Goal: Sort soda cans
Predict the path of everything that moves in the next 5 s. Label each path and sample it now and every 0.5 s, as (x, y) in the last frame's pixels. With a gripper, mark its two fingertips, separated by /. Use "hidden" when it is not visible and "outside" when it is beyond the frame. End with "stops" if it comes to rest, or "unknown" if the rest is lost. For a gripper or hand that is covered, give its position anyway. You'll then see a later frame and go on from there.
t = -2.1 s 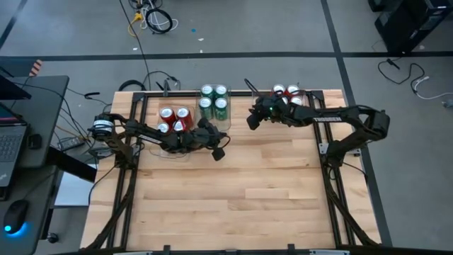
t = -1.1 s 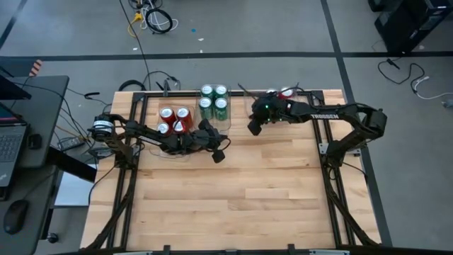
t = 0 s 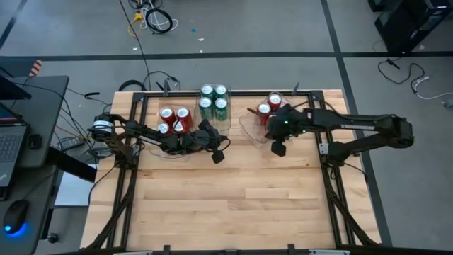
clear tray of red cans: (174, 131) (174, 131) (174, 131) (174, 131) (172, 131) (169, 131) (168, 128) (168, 122) (168, 115) stops
clear tray of red cans: (268, 118) (268, 120) (264, 119) (256, 115) (248, 112) (243, 112) stops
robot's left gripper: (228, 137)/(228, 137) (229, 139)/(229, 139) (229, 138)/(229, 138) (224, 138)/(224, 138) (205, 149)/(205, 149) (188, 164)/(188, 164) (177, 153)/(177, 153) (178, 135)/(178, 135) (191, 139)/(191, 139) (206, 147)/(206, 147) (206, 148)/(206, 148)
robot's right gripper: (265, 139)/(265, 139) (292, 126)/(292, 126) (292, 116)/(292, 116) (281, 110)/(281, 110) (268, 103)/(268, 103) (259, 99)/(259, 99) (263, 97)/(263, 97) (261, 101)/(261, 101) (255, 111)/(255, 111) (248, 132)/(248, 132) (266, 136)/(266, 136)

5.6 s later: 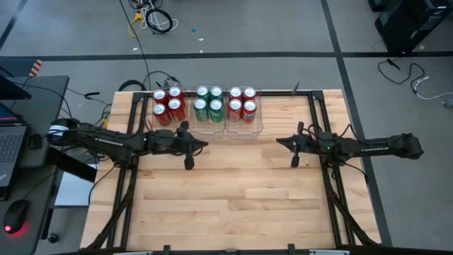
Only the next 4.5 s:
robot's left gripper: (208, 144)/(208, 144) (198, 140)/(198, 140) (182, 134)/(182, 134) (176, 134)/(176, 134) stops
robot's right gripper: (276, 140)/(276, 140) (280, 139)/(280, 139) (280, 138)/(280, 138) (280, 136)/(280, 136) (280, 133)/(280, 133) (284, 129)/(284, 129) stops

